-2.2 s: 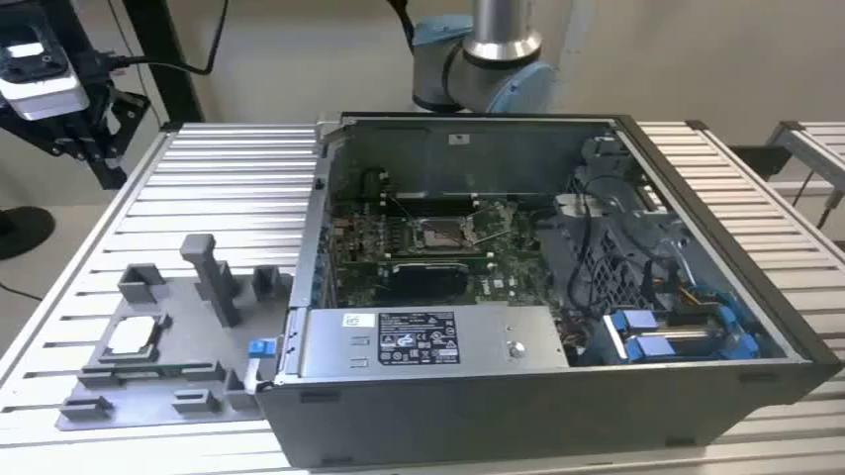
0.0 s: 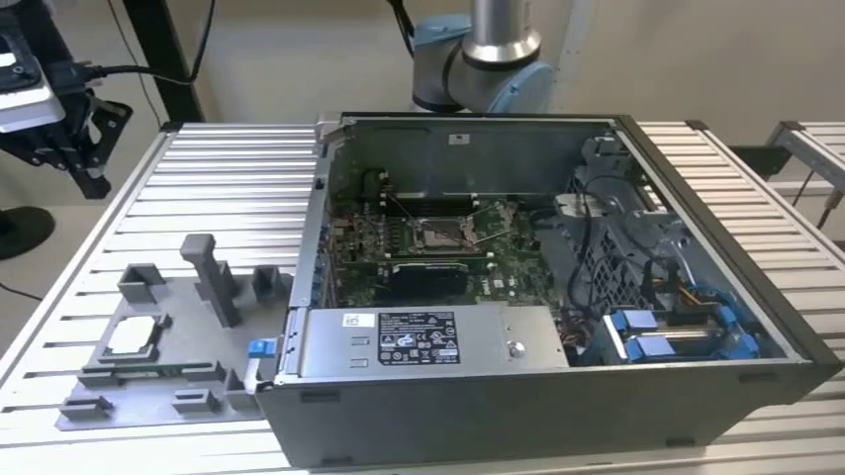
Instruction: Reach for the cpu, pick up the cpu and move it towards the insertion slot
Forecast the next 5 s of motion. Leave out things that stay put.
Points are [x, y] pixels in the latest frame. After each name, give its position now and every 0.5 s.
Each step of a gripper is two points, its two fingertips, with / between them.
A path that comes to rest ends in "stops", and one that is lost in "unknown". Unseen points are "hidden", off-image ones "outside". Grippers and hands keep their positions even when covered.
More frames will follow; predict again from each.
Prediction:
gripper: [100, 191]/[100, 191] [92, 200]/[92, 200] [89, 205]/[89, 205] [90, 209]/[90, 209] [93, 215]/[93, 215] [88, 224]/[88, 224] [80, 241]/[80, 241] stops

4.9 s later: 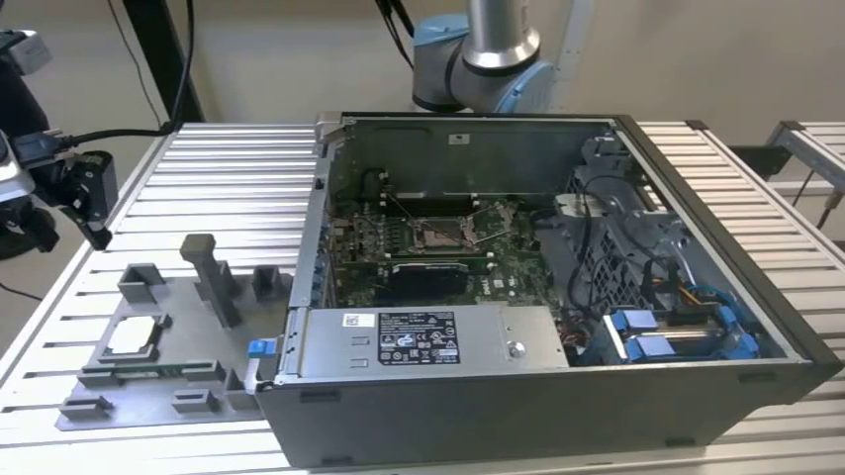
gripper: [79, 245]/[79, 245] [80, 247]/[80, 247] [85, 250]/[85, 250] [93, 253]/[93, 253] [94, 253]/[94, 253] [96, 256]/[96, 256] [96, 256]/[96, 256] [98, 258]/[98, 258] [101, 264]/[101, 264] [104, 270]/[104, 270] [108, 276]/[108, 276]

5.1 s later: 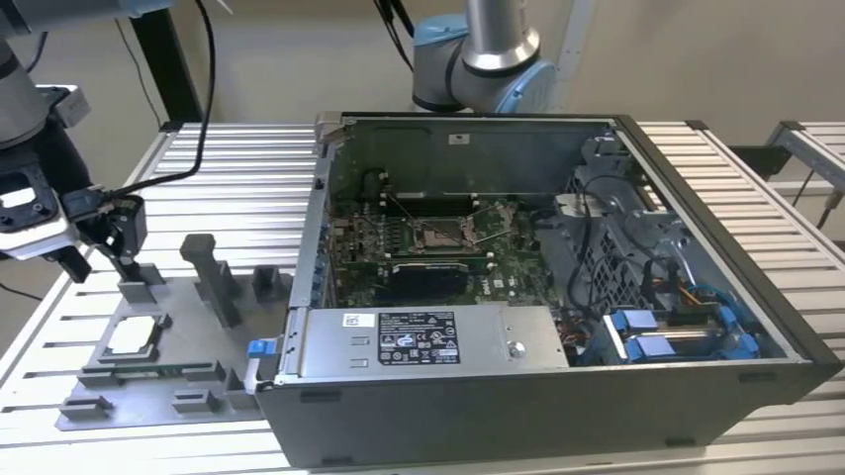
gripper: [108, 276]/[108, 276] [108, 277]/[108, 277] [110, 279]/[110, 279] [114, 284]/[114, 284] [115, 287]/[115, 287] [115, 292]/[115, 292] [116, 297]/[116, 297] [117, 302]/[117, 302] [118, 306]/[118, 306] [118, 311]/[118, 311] [120, 318]/[120, 318]

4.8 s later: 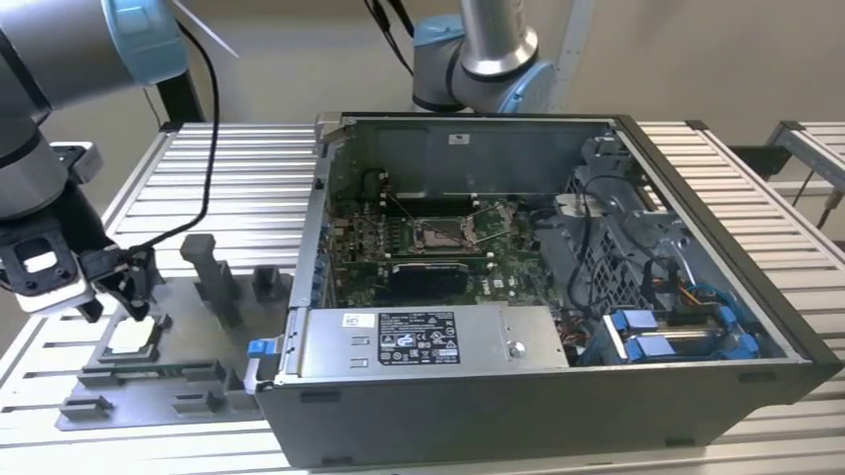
gripper: [119, 316]/[119, 316] [121, 321]/[121, 321] [124, 326]/[124, 326] [124, 329]/[124, 329] [123, 329]/[123, 329] [158, 321]/[76, 324] [160, 325]/[79, 328] [161, 328]/[81, 331] stops

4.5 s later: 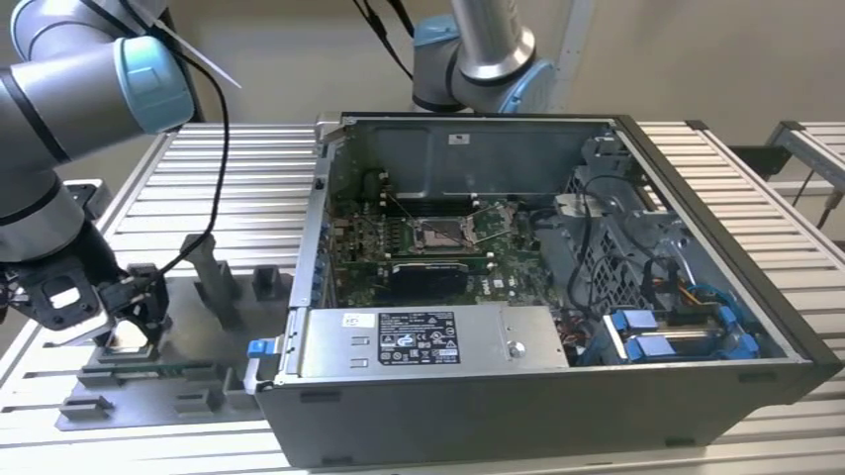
silver square CPU chip: [132, 334] [132, 334] [132, 334] [132, 334] [132, 334] [131, 333] [130, 333] [129, 332] [125, 327] [121, 322] [117, 317]
gripper: [164, 329]/[83, 336] [165, 329]/[85, 335] [165, 328]/[86, 335] [165, 328]/[86, 335] [165, 328]/[86, 335] [131, 337]/[131, 337] [131, 337]/[131, 337] [130, 335]/[130, 335] [124, 327]/[124, 327] [120, 322]/[120, 322] [117, 317]/[117, 317]

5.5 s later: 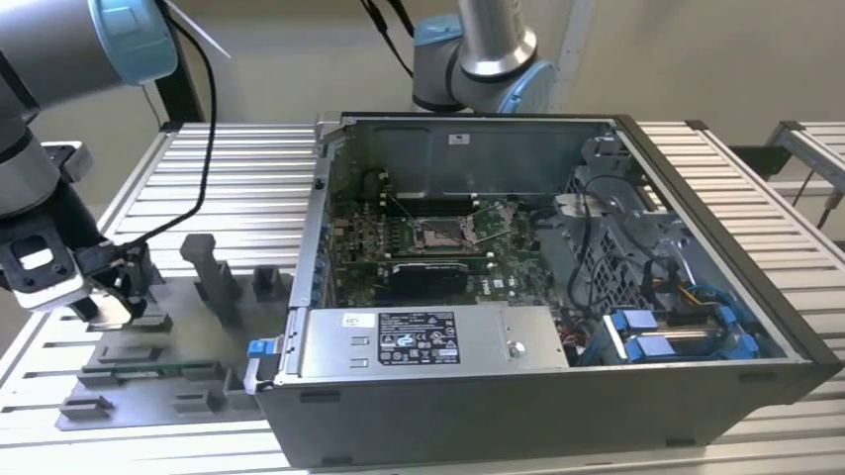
silver square CPU chip: [112, 311] [108, 306] [103, 299] [98, 292] [92, 286] [87, 280] [82, 274] [76, 267] [70, 259] [63, 252] [57, 244]
gripper: [113, 313]/[113, 313] [110, 308]/[110, 308] [106, 303]/[106, 303] [102, 297]/[102, 297] [97, 291]/[97, 291] [92, 284]/[92, 284] [87, 277]/[87, 277] [82, 270]/[82, 270] [77, 263]/[77, 263] [71, 255]/[71, 255] [66, 247]/[66, 247]

